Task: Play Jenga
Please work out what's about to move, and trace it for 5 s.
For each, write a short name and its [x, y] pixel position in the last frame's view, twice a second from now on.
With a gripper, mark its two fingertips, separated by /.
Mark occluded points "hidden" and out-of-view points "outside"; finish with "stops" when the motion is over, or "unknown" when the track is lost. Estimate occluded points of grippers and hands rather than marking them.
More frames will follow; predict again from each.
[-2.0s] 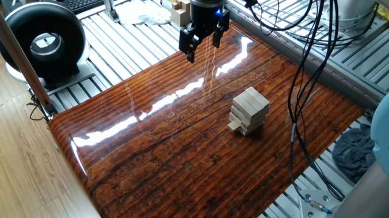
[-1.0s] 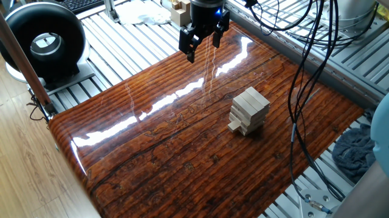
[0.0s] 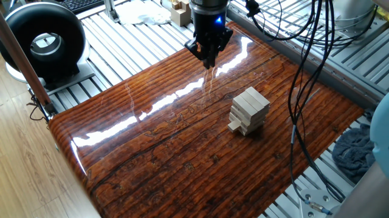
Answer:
gripper: [209, 67]/[209, 67] [202, 63]/[203, 63] [193, 69]/[193, 69] [198, 84]/[197, 83] [200, 94]/[198, 90] [210, 103]/[204, 93] [222, 113]/[212, 99] [227, 115]/[216, 99] [226, 115]/[216, 99] [224, 115]/[214, 99] [227, 110]/[217, 94]

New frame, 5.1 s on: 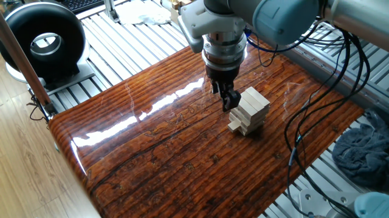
gripper: [226, 110]/[217, 93] [229, 108]/[218, 93] [232, 112]/[217, 99] [238, 121]/[224, 108] [238, 126]/[225, 112] [237, 128]/[224, 115] [237, 131]/[223, 117] [238, 131]/[225, 118] [240, 134]/[227, 121] [242, 135]/[229, 123] [242, 136]/[230, 124]

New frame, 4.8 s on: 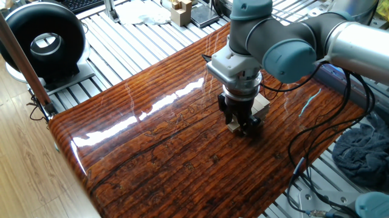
gripper: [242, 136]/[229, 124] [241, 136]/[230, 125] [241, 134]/[231, 125] [240, 133]/[232, 125] [240, 133]/[232, 125] [238, 133]/[231, 125] [237, 133]/[229, 125] [236, 132]/[229, 125] stops

